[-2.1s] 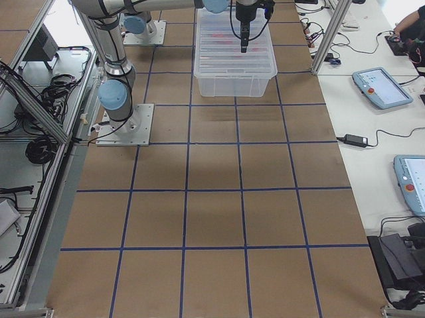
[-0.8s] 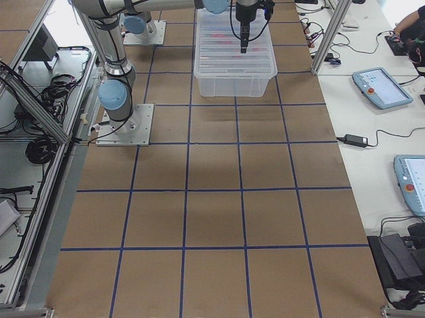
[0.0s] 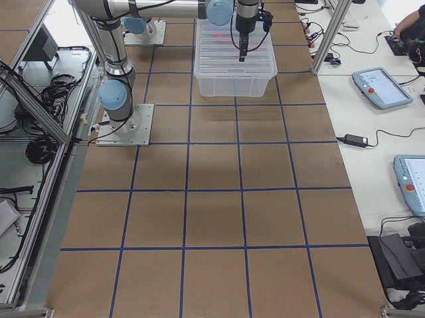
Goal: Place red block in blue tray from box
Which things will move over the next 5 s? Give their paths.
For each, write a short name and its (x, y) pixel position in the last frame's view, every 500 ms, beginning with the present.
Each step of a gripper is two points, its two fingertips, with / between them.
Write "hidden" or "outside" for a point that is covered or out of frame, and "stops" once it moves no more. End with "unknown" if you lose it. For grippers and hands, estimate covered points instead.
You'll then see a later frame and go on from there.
clear ribbed plastic box lid: (234, 40) (234, 40) (234, 40) (234, 40) (235, 43) (236, 48) (236, 53) (236, 58) (236, 63) (236, 64) (236, 66)
robot's left gripper: outside outside outside outside outside outside outside outside outside/(233, 4) (234, 5)/(233, 13) (235, 21)/(233, 29)
robot's right gripper: (242, 47)/(242, 60) (241, 65)/(241, 78) (240, 70)/(240, 83) (237, 73)/(237, 86) (240, 78)/(239, 91) (242, 85)/(240, 98) (242, 95)/(240, 107) (243, 98)/(241, 111) (244, 103)/(241, 116) (243, 106)/(241, 120) (249, 80)/(247, 95)

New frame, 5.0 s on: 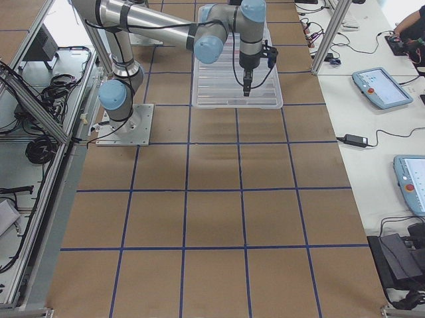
robot's left gripper: (235, 21)/(233, 29) (233, 28)/(232, 35) (230, 32)/(229, 40) (230, 37)/(229, 44) (231, 38)/(230, 41) (236, 23)/(236, 26) (244, 4)/(244, 6) outside (236, 8)/(235, 10) (234, 13)/(233, 16) (234, 5)/(233, 11)
robot's right gripper: (248, 81)/(247, 96) (248, 48)/(247, 63) (241, 42)/(240, 57) (238, 39)/(237, 53) (238, 39)/(237, 53) (239, 44)/(239, 59) (243, 70)/(242, 85) (240, 85)/(239, 101) (235, 106)/(234, 121) (234, 112)/(232, 128) (233, 112)/(232, 127)

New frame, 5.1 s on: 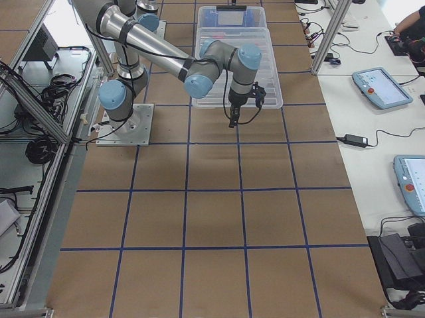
clear ribbed plastic box lid: (236, 66) (236, 59) (235, 52) (235, 48) (234, 45) stops
robot's left gripper: (234, 2)/(233, 8) outside outside outside stops
robot's right gripper: (233, 111)/(232, 127) (234, 104)/(234, 119) (234, 95)/(235, 109) (233, 87)/(236, 101) (232, 82)/(235, 95) (238, 74)/(241, 87) (238, 43)/(242, 57) (238, 36)/(241, 49) stops

